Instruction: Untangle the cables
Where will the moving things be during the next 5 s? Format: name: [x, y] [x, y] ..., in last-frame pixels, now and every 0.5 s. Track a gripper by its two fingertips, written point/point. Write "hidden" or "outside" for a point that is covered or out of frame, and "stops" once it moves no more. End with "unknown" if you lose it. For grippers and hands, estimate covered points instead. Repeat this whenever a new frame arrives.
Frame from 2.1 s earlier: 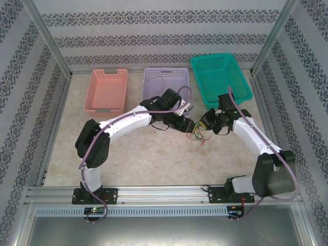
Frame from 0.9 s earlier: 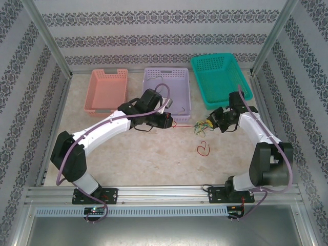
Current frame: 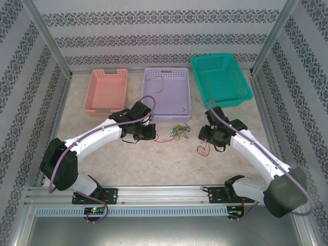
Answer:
short red cable: [203, 149] [203, 149] [201, 151] [197, 128] [190, 118] [188, 118] [187, 117] [186, 115] [198, 120] [211, 95] [215, 64]
robot's left gripper: [154, 137]/[154, 137] [150, 139]/[151, 139] [146, 140]/[152, 140] [158, 126]/[168, 124] [172, 118]/[179, 112] [178, 120]/[183, 112] [182, 116]/[182, 116] [155, 118]/[155, 118] [152, 118]/[152, 116] [148, 111]/[153, 102] [145, 111]/[150, 104]
robot's right gripper: [204, 136]/[213, 140] [202, 146]/[211, 146] [205, 140]/[206, 140] [206, 118]/[207, 118] [199, 111]/[200, 111] [197, 112]/[197, 113] [199, 112]/[199, 112] [211, 108]/[211, 108] [209, 110]/[209, 110] [228, 94]/[228, 94] [235, 61]/[234, 61]

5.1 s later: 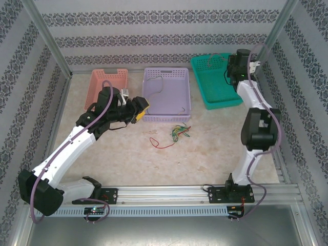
short red cable: [216, 58] [206, 75] [204, 82] stops
long red cable: [169, 140] [169, 140] [169, 140] [169, 140] [169, 140] [169, 140] [169, 140] [170, 143] [170, 143] [174, 135] [156, 118]
yellow-green striped cable: [179, 132] [179, 132] [179, 132] [179, 132] [179, 132] [179, 132] [179, 132] [178, 134] [178, 136] [198, 130] [212, 130]
tangle of green and yellow cables: [180, 133] [180, 133] [180, 133] [180, 133] [180, 133] [180, 133] [180, 133] [179, 136] [178, 137] [197, 131] [211, 131]
robot's left gripper: [145, 112]/[149, 105] [142, 116]/[147, 109] [144, 121]/[150, 114] [143, 140]/[150, 133] [149, 137]/[156, 134] [146, 140]/[154, 143] [148, 142]/[152, 144] [154, 147]/[155, 147] [155, 146]/[156, 146] [152, 139]/[152, 139] [136, 133]/[136, 133]
robot's right gripper: [233, 60]/[233, 60] [227, 65]/[225, 74] [237, 61]/[238, 72] [190, 121]/[199, 128] [189, 129]/[196, 135] [185, 132]/[192, 139] [186, 131]/[193, 139] [176, 127]/[185, 136] [177, 133]/[181, 137] [200, 127]/[200, 127] [227, 127]/[227, 128]

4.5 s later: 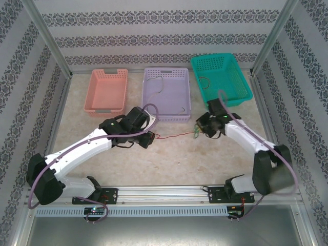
long red cable: [174, 135] [156, 118] [162, 116] [168, 107] [179, 104] [181, 100] [182, 95] [179, 98] [180, 101] [182, 104] [179, 90]
yellow-green striped cable: [198, 130] [212, 130] [211, 134] [208, 136] stops
tangle of green and yellow cables: [197, 131] [211, 131] [211, 136] stops
robot's left gripper: [152, 139]/[152, 139] [136, 134]/[136, 134] [142, 132]/[143, 132] [152, 125]/[152, 125] [159, 121]/[159, 121] [160, 118]/[161, 118] [156, 115]/[164, 114] [166, 117]/[172, 119] [172, 118]/[172, 118] [156, 114]/[157, 114] [146, 105]/[151, 99]
robot's right gripper: [199, 127]/[199, 127] [227, 127]/[227, 128] [205, 129]/[210, 135] [194, 120]/[202, 128] [173, 114]/[180, 123] [168, 110]/[170, 113] [176, 104]/[177, 105] [175, 111]/[176, 111] [174, 112]/[174, 113] [178, 113]/[178, 113] [178, 103]/[179, 103]

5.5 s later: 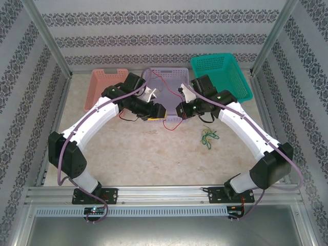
long red cable: [173, 103] [172, 103] [177, 101] [190, 92] [205, 81] [220, 71] [220, 79] [221, 85] stops
yellow-green striped cable: [208, 136] [208, 136] [208, 136] [208, 136] [208, 136] [208, 136] [208, 136] [208, 136] [208, 136] [205, 135] [197, 133]
tangle of green and yellow cables: [209, 138] [209, 138] [209, 138] [209, 138] [209, 138] [209, 138] [209, 138] [209, 138] [209, 138] [206, 137] [198, 134]
robot's left gripper: [160, 119]/[166, 118] [164, 122]/[168, 121] [166, 120]/[166, 120] [151, 120]/[151, 119] [152, 110]/[152, 110] [153, 112]/[154, 112] [148, 116]/[149, 115] [149, 116]/[150, 116] [147, 123]/[152, 121] [150, 136]/[155, 134] [152, 135]/[157, 133]
robot's right gripper: [177, 113]/[178, 113] [176, 114]/[177, 114] [179, 112]/[180, 112] [193, 108]/[193, 108] [209, 94]/[209, 94] [225, 81]/[226, 81] [227, 87]/[227, 87] [223, 95]/[230, 96] [229, 100]/[235, 103] [211, 139]/[216, 147] [207, 135]/[209, 139]

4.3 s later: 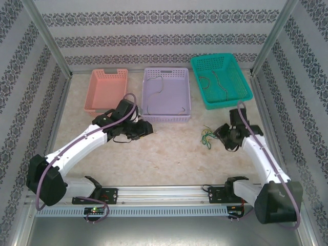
yellow-green striped cable: [208, 136] [200, 134] [192, 132] [180, 133] [165, 136] [159, 137] [158, 138] [156, 135] [144, 138] [132, 145] [138, 139]
tangle of green and yellow cables: [209, 138] [201, 135] [194, 132] [182, 133] [167, 137] [162, 139] [161, 139] [172, 135] [191, 133] [204, 139] [206, 141]
robot's left gripper: [148, 134]/[153, 132] [152, 134]/[156, 132] [153, 135]/[157, 133] [156, 129]/[164, 123] [150, 141]/[157, 132] [148, 138]/[153, 130] [151, 133]/[151, 133] [140, 126]/[140, 125] [124, 129]/[125, 128] [116, 128]/[116, 128] [126, 121]/[126, 121]
robot's right gripper: [217, 135]/[222, 141] [208, 133]/[212, 140] [202, 135]/[203, 136] [177, 142]/[178, 142] [168, 140]/[169, 140] [165, 143]/[166, 143] [164, 144]/[164, 144] [174, 137]/[175, 137] [200, 135]/[201, 135] [213, 137]/[213, 137] [209, 135]/[214, 140]

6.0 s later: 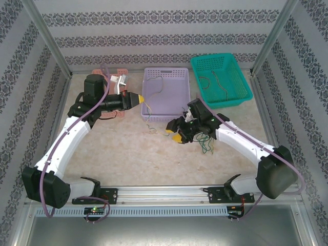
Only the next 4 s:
yellow-green striped cable: [153, 122] [154, 122] [156, 119] [160, 114] [161, 105] [164, 94] [164, 81] [168, 82] [171, 87]
robot's left gripper: [144, 100]/[144, 100] [146, 99]/[146, 99] [146, 100]/[146, 100] [138, 106]/[138, 105] [130, 110]/[130, 110] [131, 113]/[132, 110] [127, 112]/[133, 104] [122, 118]/[128, 110] [117, 122]/[123, 115]
robot's right gripper: [166, 131]/[172, 138] [166, 130]/[170, 135] [172, 128]/[172, 128] [187, 111]/[187, 112] [197, 91]/[197, 92] [194, 84]/[194, 84] [192, 63]/[192, 64] [199, 84]/[199, 84] [197, 92]/[197, 92]

